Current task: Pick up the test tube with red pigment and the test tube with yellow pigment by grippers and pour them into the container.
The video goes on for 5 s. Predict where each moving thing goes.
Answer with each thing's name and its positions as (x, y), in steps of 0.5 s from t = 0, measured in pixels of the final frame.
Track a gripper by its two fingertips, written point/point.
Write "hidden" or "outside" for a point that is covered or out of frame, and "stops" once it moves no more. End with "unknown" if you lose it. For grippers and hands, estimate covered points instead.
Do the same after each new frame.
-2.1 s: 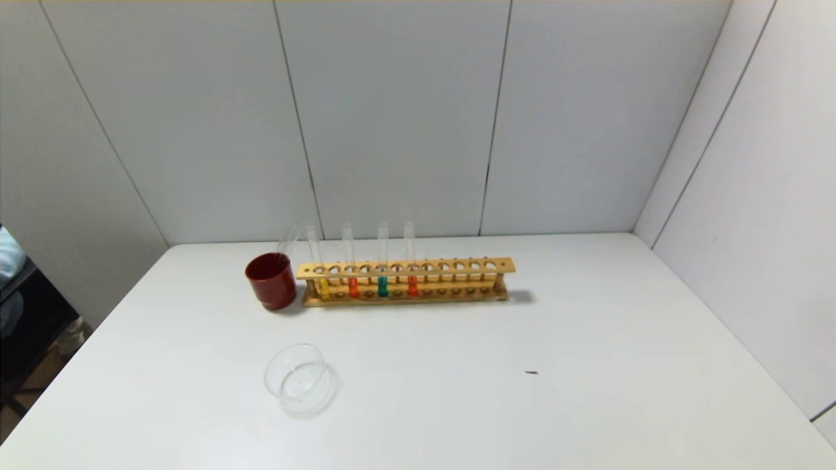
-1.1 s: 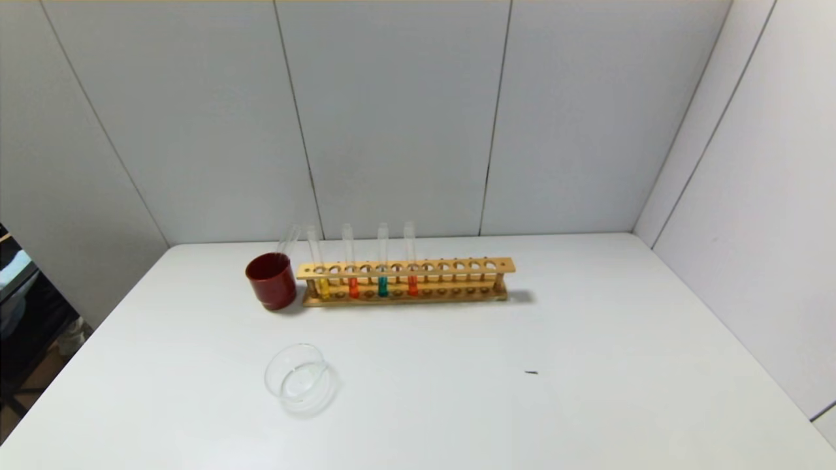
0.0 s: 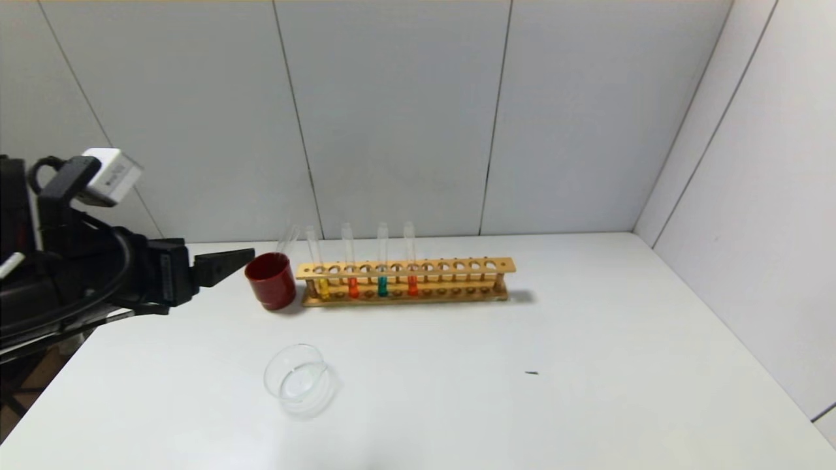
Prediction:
test tube with yellow pigment: (317, 264) (317, 264) (317, 264) (317, 264) (317, 264) (317, 264) (316, 261) (314, 251) (280, 247) (245, 243) (211, 247)
robot's left gripper: (190, 246)/(252, 255) (256, 249)/(311, 259) (275, 262)/(326, 271) (286, 263)/(335, 268) (292, 258)/(340, 262) (300, 261)/(337, 264) (316, 262)/(323, 263) (314, 251)/(321, 251) (305, 194)/(313, 195) (268, 170)/(277, 173) (213, 255)/(221, 262)

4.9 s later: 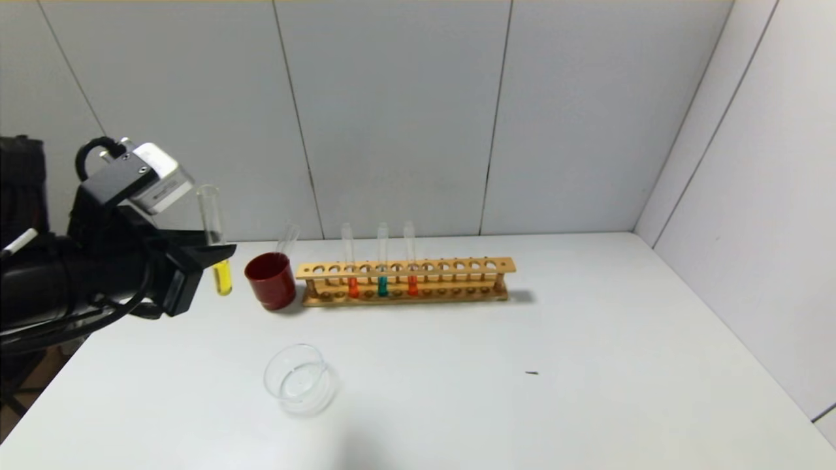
test tube with yellow pigment: (214, 240) (187, 289) (183, 306) (201, 311) (217, 318) (231, 323) (244, 325) (251, 323) (256, 322) (258, 319) (260, 309)
robot's left gripper: (219, 245)/(228, 252) (193, 290)/(198, 300) (196, 310)/(197, 321) (217, 311)/(217, 321) (229, 316)/(227, 325) (237, 315)/(233, 324) (240, 317)/(236, 326) (251, 309)/(246, 317) (250, 306)/(245, 314) (254, 305)/(249, 312) (262, 298)/(256, 305)

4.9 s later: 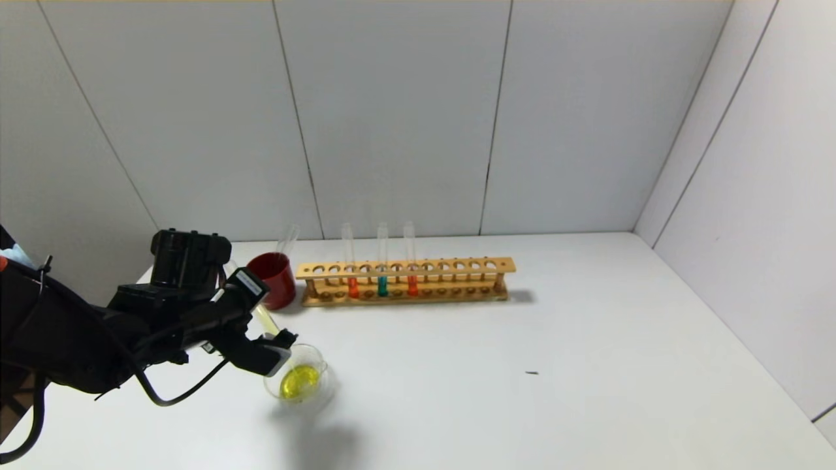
test tube with yellow pigment: (260, 311) (260, 297) (256, 290) (246, 283) (216, 239) (212, 216) (238, 224) (251, 237) (260, 250) (267, 256) (272, 259)
robot's left gripper: (261, 299)/(255, 306) (263, 290)/(256, 296) (262, 286)/(255, 292) (247, 281)/(245, 290) (229, 241)/(238, 246) (214, 216)/(222, 218) (243, 225)/(250, 226) (257, 237)/(263, 238) (264, 247)/(270, 248) (256, 241)/(278, 246) (237, 224)/(281, 232)

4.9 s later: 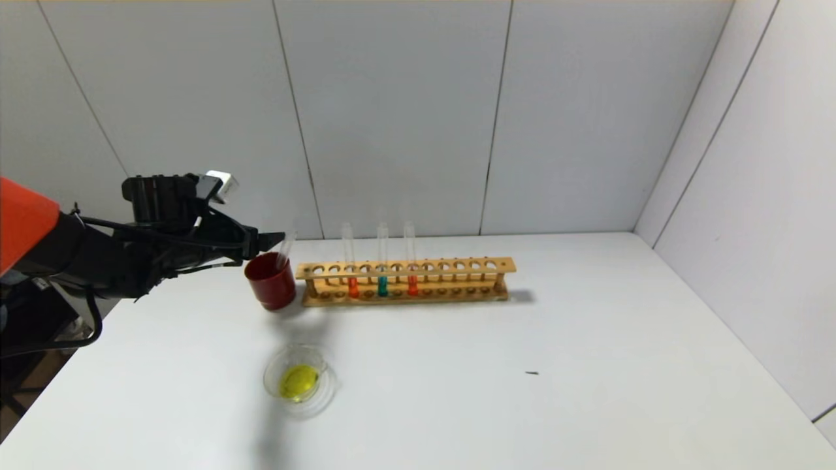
test tube with red pigment: (350, 261) (350, 261) (350, 261) (350, 261) (350, 261) (351, 261) (350, 259) (345, 242) (336, 208) (320, 211) (282, 242)
robot's left gripper: (240, 227)/(282, 235) (227, 187)/(276, 198) (289, 213)/(337, 229) (316, 233)/(360, 250) (325, 244)/(367, 257) (329, 249)/(371, 260) (344, 247)/(364, 252) (351, 238)/(358, 240) (342, 197)/(350, 199) (330, 193)/(338, 198) (291, 235)/(295, 244)

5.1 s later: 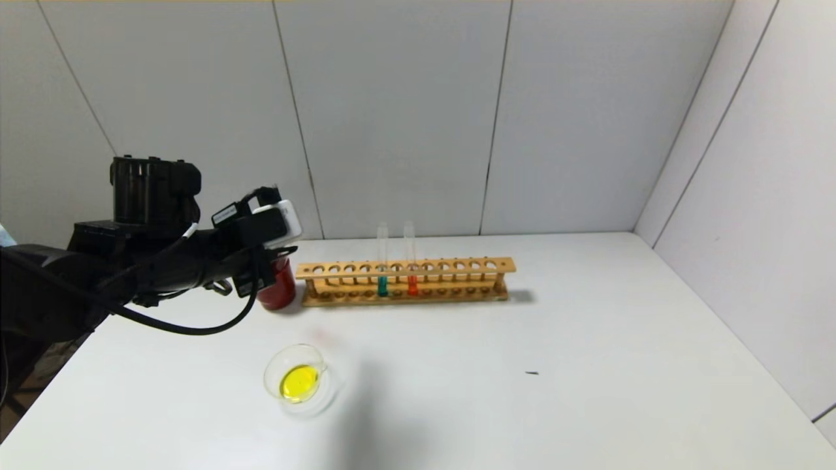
test tube with red pigment: (277, 247) (249, 279) (243, 299) (243, 311) (252, 316) (255, 318) (255, 317) (258, 317) (263, 314) (267, 313) (263, 301)
robot's left gripper: (290, 239)/(293, 248) (268, 284)/(268, 295) (265, 303)/(262, 313) (258, 311)/(253, 320) (268, 316)/(263, 324) (266, 316)/(260, 324) (264, 312)/(258, 320) (267, 311)/(261, 319) (275, 306)/(269, 314) stops

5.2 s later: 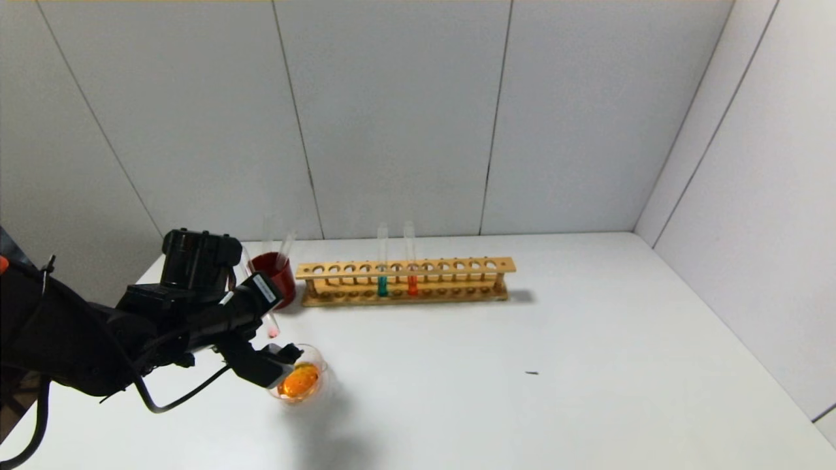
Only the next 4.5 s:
test tube with red pigment: (259, 292) (250, 288) (253, 282) (253, 248) (252, 218) (248, 212) (251, 220) (259, 240) (263, 248) (267, 254)
robot's left gripper: (275, 302)/(268, 308) (269, 297)/(260, 302) (270, 293)/(262, 299) (247, 259)/(243, 269) (233, 187)/(242, 195) (246, 193)/(255, 195) (255, 210)/(263, 211) (254, 233)/(263, 233) (258, 237)/(267, 237) (260, 243)/(269, 243)

